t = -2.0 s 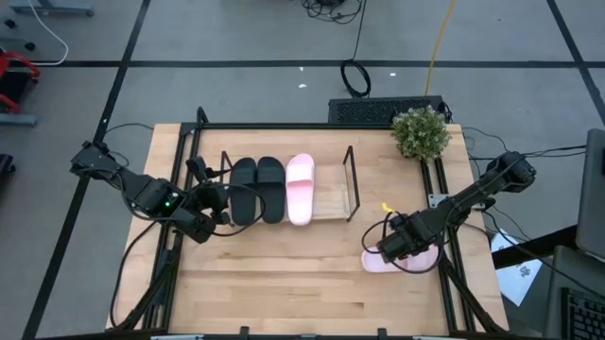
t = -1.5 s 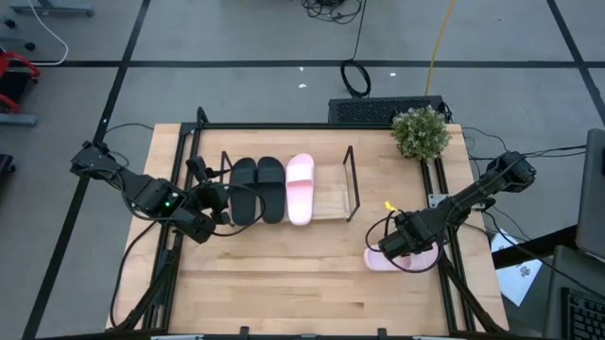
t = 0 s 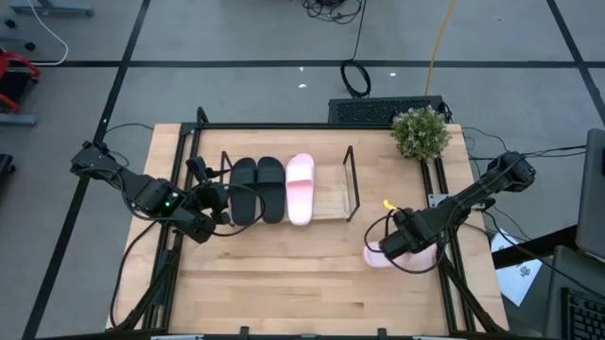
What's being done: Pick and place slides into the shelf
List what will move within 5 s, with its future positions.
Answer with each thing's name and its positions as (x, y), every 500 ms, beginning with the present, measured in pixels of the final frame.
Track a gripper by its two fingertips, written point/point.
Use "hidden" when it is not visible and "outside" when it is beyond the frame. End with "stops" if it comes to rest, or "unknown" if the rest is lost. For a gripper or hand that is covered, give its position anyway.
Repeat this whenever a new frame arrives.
pink slide sandal: (401, 254) (400, 251) (376, 245) (363, 248) (340, 244) (322, 208) (324, 188) stops
robot's right gripper: (413, 243)/(413, 243) (414, 239)/(414, 239) (394, 234)/(394, 234) (388, 237)/(388, 237) (355, 236)/(355, 236) (330, 195)/(330, 195) (332, 171)/(332, 171) (332, 172)/(332, 172) (334, 171)/(334, 171) (333, 171)/(333, 171) (335, 176)/(335, 176)

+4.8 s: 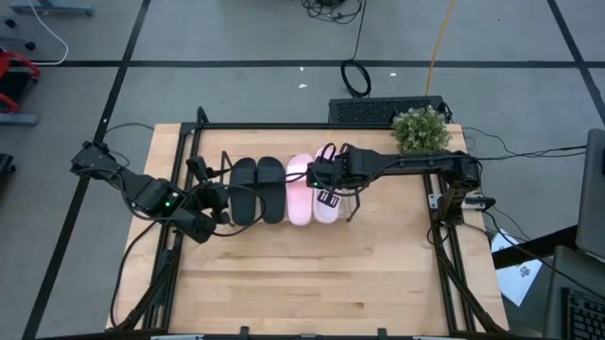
robot's right gripper: (333, 172)/(333, 172) (334, 177)/(334, 177) (334, 177)/(334, 177) (335, 176)/(335, 176) (334, 176)/(334, 176) (333, 181)/(333, 181) (333, 179)/(333, 179) (334, 177)/(334, 177) (332, 180)/(332, 179) stops

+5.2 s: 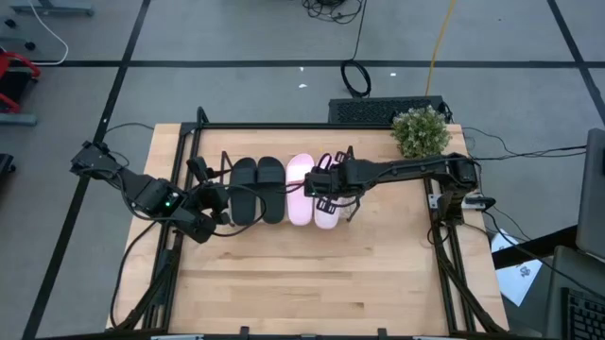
robot's left gripper: (232, 169)/(238, 183) (233, 179)/(238, 195) (204, 254)/(197, 273) (204, 268)/(198, 286) (213, 270)/(205, 287) (224, 275)/(212, 289) (232, 270)/(222, 283) (238, 264)/(230, 278) (247, 251)/(241, 265) (253, 237)/(249, 252) (254, 234)/(251, 248)
robot's right gripper: (328, 184)/(331, 175) (312, 185)/(315, 176) (361, 248)/(358, 236) (374, 267)/(370, 256) (400, 280)/(392, 270) (410, 286)/(400, 278) (407, 279)/(398, 272) (406, 272)/(396, 265) (410, 275)/(400, 268) (416, 277)/(406, 271) (421, 280)/(411, 274)

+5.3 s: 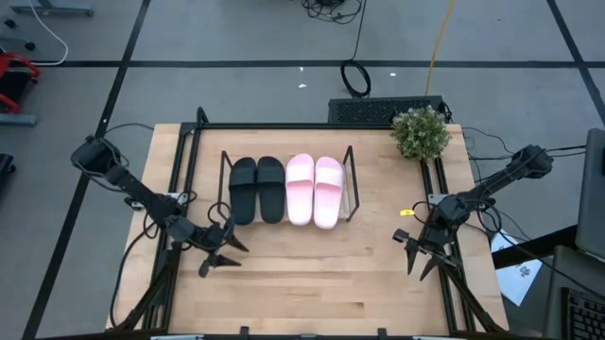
robot's left gripper: (249, 249)/(243, 263) (240, 263)/(232, 275) (237, 266)/(229, 279) (237, 266)/(229, 279) (238, 266)/(229, 279) (236, 269)/(227, 282) (233, 270)/(222, 283) (231, 273)/(220, 284) (229, 260)/(219, 273) (224, 256)/(213, 269) (219, 254)/(208, 266)
robot's right gripper: (420, 280)/(410, 275) (428, 284)/(417, 280) (428, 284)/(417, 280) (428, 284)/(417, 280) (438, 280)/(426, 275) (445, 276)/(434, 272) stops

